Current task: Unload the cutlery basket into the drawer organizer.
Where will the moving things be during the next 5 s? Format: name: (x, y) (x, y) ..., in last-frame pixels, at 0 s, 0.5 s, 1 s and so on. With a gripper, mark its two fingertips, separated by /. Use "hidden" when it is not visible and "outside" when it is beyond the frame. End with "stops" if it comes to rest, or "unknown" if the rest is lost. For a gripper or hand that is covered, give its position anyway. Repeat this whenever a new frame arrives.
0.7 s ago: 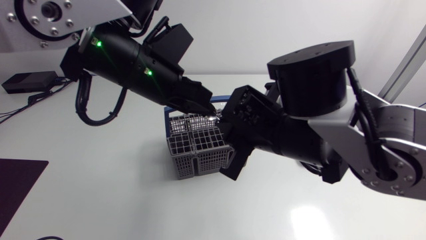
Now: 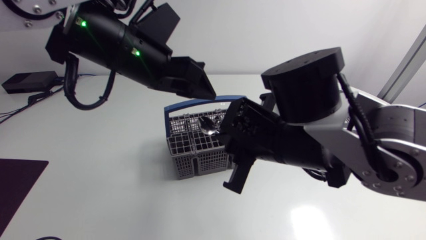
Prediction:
metal spoon: (224, 135) (279, 143) (333, 151) (357, 150) (358, 153) (355, 154) stops
gray cutlery basket with blue handle: (208, 139) (208, 139) (208, 139) (208, 139) (208, 139) (208, 139) (208, 139) (207, 138) (202, 136) (196, 133) (196, 132)
robot's left gripper: (202, 99)/(202, 99) (166, 73)/(166, 73) (157, 89)/(158, 89) (156, 100)/(157, 100) (153, 115)/(153, 115) (151, 124)/(151, 124) (147, 136)/(147, 136) (149, 147)/(149, 147) (149, 151)/(150, 151) (144, 140)/(144, 140) (146, 141)/(147, 141)
robot's right gripper: (216, 139)/(216, 139) (268, 143)/(268, 143) (322, 154)/(322, 154) (355, 151)/(355, 151) (354, 156)/(354, 155) (353, 151)/(351, 140) (312, 142)/(316, 119) (261, 147)/(272, 127) (243, 147)/(253, 131) (232, 153)/(242, 136) (237, 151)/(247, 134)

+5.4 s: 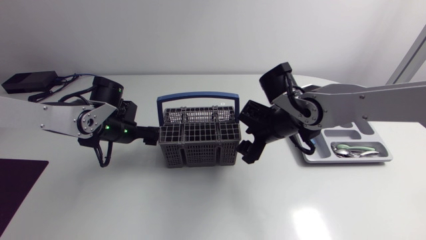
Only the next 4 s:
robot's left gripper: (147, 140)/(148, 140) (140, 137)/(140, 137) (140, 137)/(140, 137) (134, 137)/(134, 137) (115, 135)/(115, 135) (85, 136)/(116, 144) (71, 143)/(105, 151) (64, 148)/(100, 155) (58, 150)/(94, 153)
robot's right gripper: (237, 153)/(248, 134) (246, 150)/(260, 130) (242, 142)/(256, 123) (255, 140)/(273, 119) (295, 126)/(323, 106) (325, 130)/(361, 114) (336, 141)/(377, 127) (335, 147)/(376, 142) (335, 149)/(373, 148)

